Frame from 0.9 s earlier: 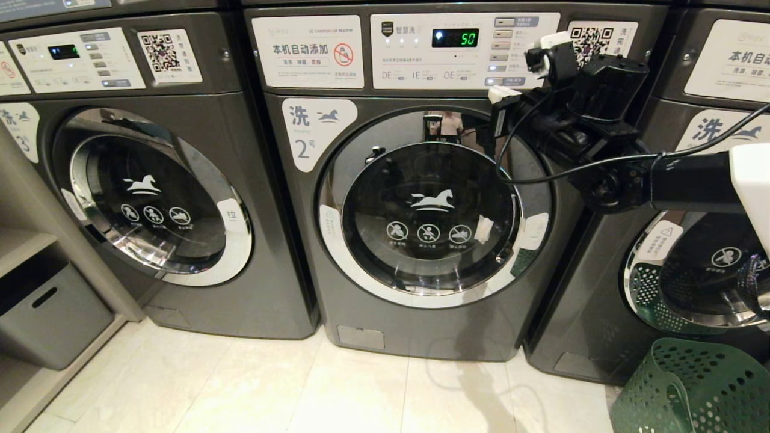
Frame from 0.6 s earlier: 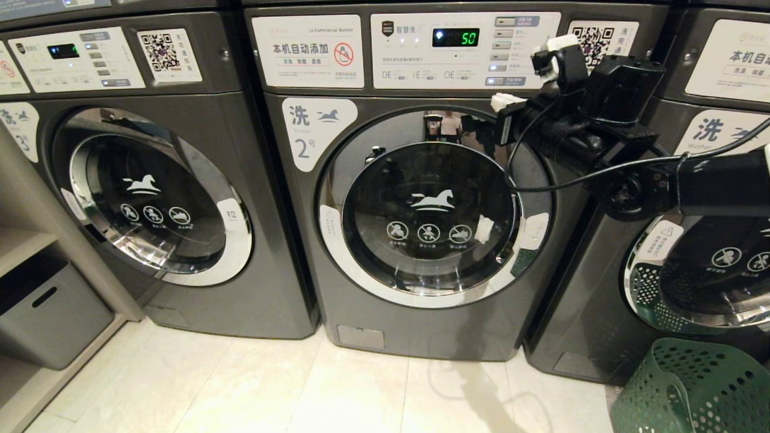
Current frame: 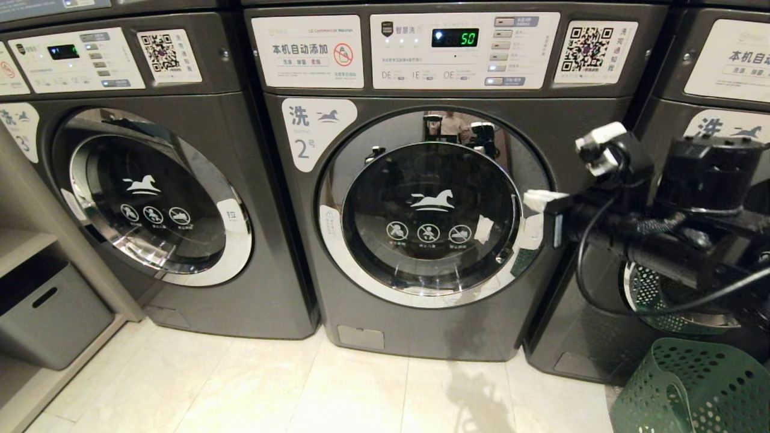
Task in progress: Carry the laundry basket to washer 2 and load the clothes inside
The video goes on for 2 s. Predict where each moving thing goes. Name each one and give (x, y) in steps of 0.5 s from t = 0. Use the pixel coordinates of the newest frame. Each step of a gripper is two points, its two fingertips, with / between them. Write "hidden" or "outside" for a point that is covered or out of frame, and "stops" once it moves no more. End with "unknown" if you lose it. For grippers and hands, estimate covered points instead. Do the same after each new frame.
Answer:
robot's right gripper: (530, 192)/(533, 191) (608, 277)/(610, 276) (662, 359)/(665, 358) outside outside

